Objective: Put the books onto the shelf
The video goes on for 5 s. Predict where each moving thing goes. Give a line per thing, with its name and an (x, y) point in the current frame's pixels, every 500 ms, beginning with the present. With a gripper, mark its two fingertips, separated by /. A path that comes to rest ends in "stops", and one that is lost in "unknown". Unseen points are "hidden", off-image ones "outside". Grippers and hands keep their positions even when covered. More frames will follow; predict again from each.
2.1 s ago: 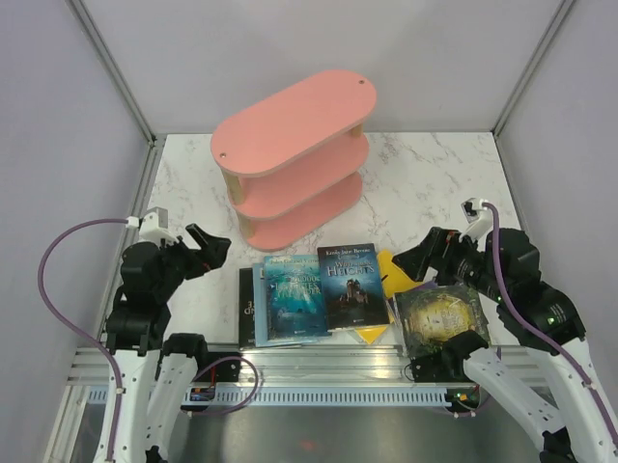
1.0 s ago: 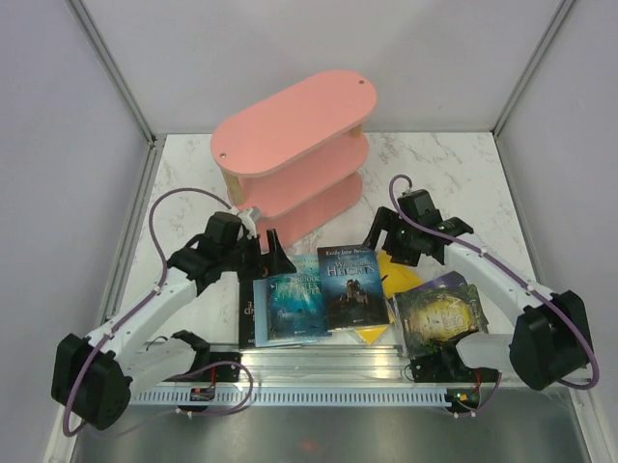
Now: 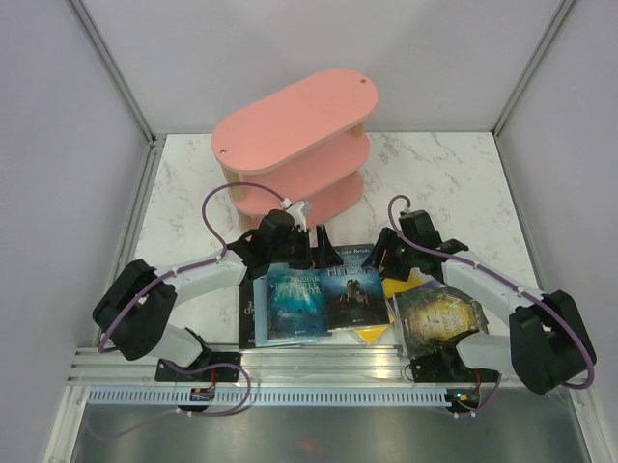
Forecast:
dark blue Wuthering Heights book: (353, 287) (353, 287) (351, 286) (343, 292) (315, 295) (296, 264) (294, 243) (293, 223) (287, 201) (280, 179) (278, 180)
robot's left gripper: (317, 263)/(340, 262) (308, 279)/(332, 274) (328, 285)/(347, 276) (334, 292)/(336, 291) (296, 295)/(300, 293) (284, 266)/(286, 264) (287, 246)/(289, 244) (284, 235)/(285, 231) (264, 251)/(276, 237) (248, 259)/(265, 247) (245, 265)/(266, 253)
robot's right gripper: (363, 266)/(380, 274) (367, 273)/(382, 282) (371, 277)/(377, 281) (367, 277)/(372, 280) (352, 247)/(370, 261) (344, 248)/(360, 264) (328, 248)/(343, 265) (321, 235)/(323, 239) (318, 219)/(320, 223) (308, 182)/(311, 186) (289, 176)/(292, 181)

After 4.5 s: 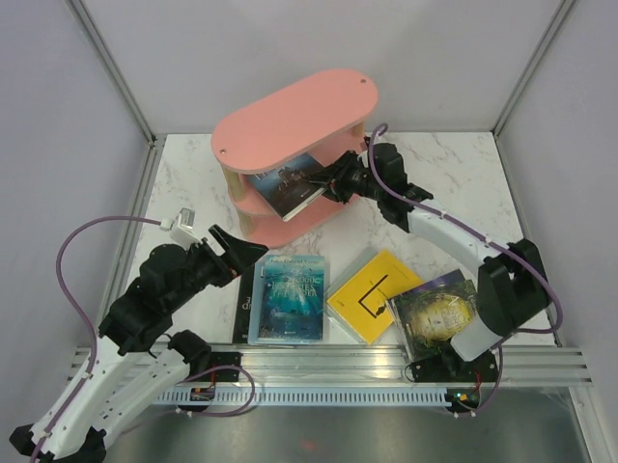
teal ocean-cover book: (293, 297) (293, 297) (293, 297) (295, 297) (297, 296) (298, 296) (299, 294) (304, 283) (303, 197) (281, 147) (252, 109)
robot's left gripper: (248, 259)/(266, 247) (245, 265)/(266, 253) (245, 267)/(267, 255) (247, 283)/(273, 271) (263, 304)/(286, 296) (282, 306)/(297, 300) (288, 303)/(293, 301) (293, 300)/(295, 299) (298, 213)/(301, 212) (253, 114)/(258, 109) (245, 116)/(248, 110)
robot's right gripper: (306, 179)/(308, 184) (288, 176)/(293, 183) (296, 186)/(316, 204) (316, 220)/(341, 232) (301, 281)/(325, 289) (309, 285)/(322, 290) (303, 284)/(327, 293) (322, 259)/(344, 267) (324, 209)/(342, 218) (317, 195)/(334, 208) (320, 199)/(337, 213)

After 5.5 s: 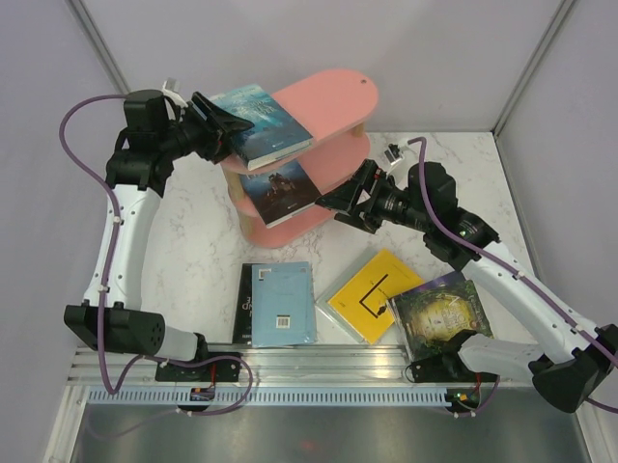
light blue book: (283, 304) (283, 304) (283, 304) (283, 304) (284, 304) (289, 304) (292, 301) (289, 296) (287, 281) (284, 258) (281, 250)
robot's left gripper: (244, 140)/(252, 124) (218, 144)/(238, 119) (181, 201)/(208, 176) (231, 292)/(252, 271) (247, 307)/(270, 288) (265, 313)/(284, 294) (284, 301)/(284, 300) (280, 295)/(281, 294) (280, 282)/(281, 281) (278, 256)/(278, 255) (276, 251)/(276, 249)
robot's right gripper: (318, 200)/(336, 214) (321, 201)/(339, 216) (324, 224)/(345, 236) (316, 272)/(339, 282) (299, 282)/(322, 289) (290, 282)/(309, 288) (299, 283)/(309, 287) (305, 274)/(328, 281) (328, 259)/(351, 266) (327, 253)/(347, 264) (317, 254)/(333, 266)

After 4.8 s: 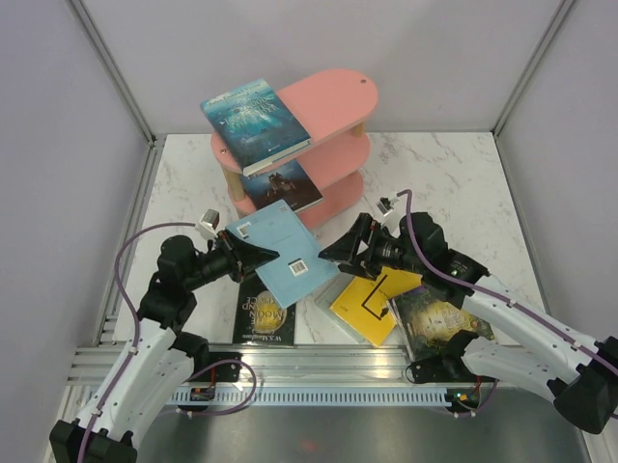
light blue book: (282, 254) (280, 242) (281, 233) (290, 229) (293, 207) (288, 187) (275, 177) (276, 183) stops
robot's left gripper: (277, 255)/(277, 253) (276, 242)/(276, 241) (279, 237)/(278, 236) (274, 243)/(280, 230) (261, 249)/(272, 237) (255, 258)/(268, 247) (254, 262)/(267, 250) (253, 261)/(267, 249) (244, 265)/(263, 249) (230, 292)/(252, 272) (239, 305)/(257, 288)
robot's right gripper: (320, 254)/(337, 266) (313, 249)/(326, 260) (315, 245)/(318, 248) (322, 238)/(322, 239) (335, 217)/(336, 218) (311, 189)/(312, 191) (300, 181)/(301, 183) (304, 181)/(324, 198) (325, 202)/(347, 216) (302, 264)/(326, 273) (285, 285)/(309, 291)

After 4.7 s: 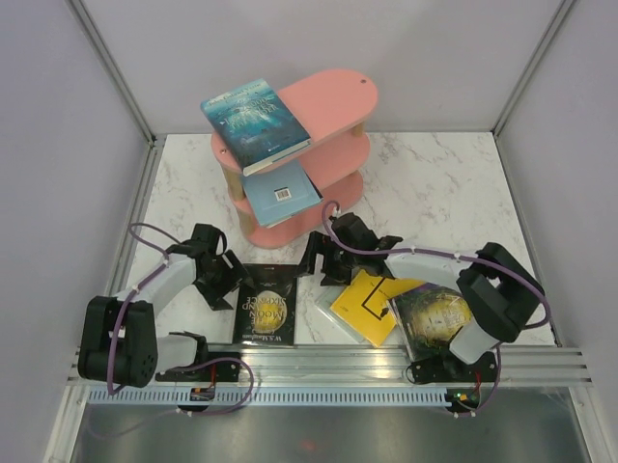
black book with gold moon: (266, 304) (281, 295) (298, 295) (328, 289) (335, 287) (335, 286) (342, 281) (346, 275) (347, 262) (347, 239) (347, 189)
robot's left gripper: (232, 307)/(253, 288) (251, 302)/(266, 286) (260, 302)/(273, 287) (261, 284)/(277, 272) (293, 276)/(317, 281) (318, 292)/(346, 310) (323, 295)/(347, 313) (327, 295)/(331, 299) (324, 300)/(329, 303) (327, 239)/(332, 240) (324, 201)/(328, 201)
robot's right gripper: (295, 275)/(320, 282) (274, 283)/(295, 290) (291, 292)/(295, 294) (334, 287)/(338, 289) (338, 282)/(343, 284) (337, 281)/(343, 283) (334, 278)/(339, 281) (336, 276)/(342, 280) (345, 238)/(371, 258) (380, 206)/(398, 231) (369, 190)/(380, 215)

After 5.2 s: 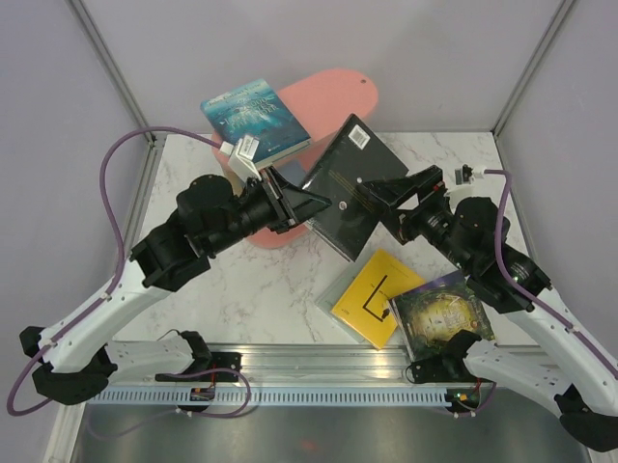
black book with gold moon: (352, 187) (354, 187) (365, 190) (354, 207) (339, 226) (311, 218) (300, 216) (300, 218) (300, 218) (297, 214) (292, 208)
robot's left gripper: (325, 201)/(328, 199) (326, 203)/(327, 200) (332, 219)/(335, 210) (287, 227)/(306, 228) (265, 225)/(293, 230) (254, 225)/(283, 231) (250, 225)/(279, 230) (259, 225)/(288, 230) (257, 226)/(285, 231) (248, 230)/(274, 234) (248, 232)/(274, 237)
robot's right gripper: (366, 182)/(375, 207) (368, 173)/(368, 187) (372, 171)/(373, 176) (381, 208)/(384, 212) (355, 227)/(358, 231) (314, 214)/(317, 217) (303, 201)/(319, 215) (329, 228)/(344, 244) (309, 244)/(321, 260) (307, 241)/(307, 241) (313, 219)/(314, 219)

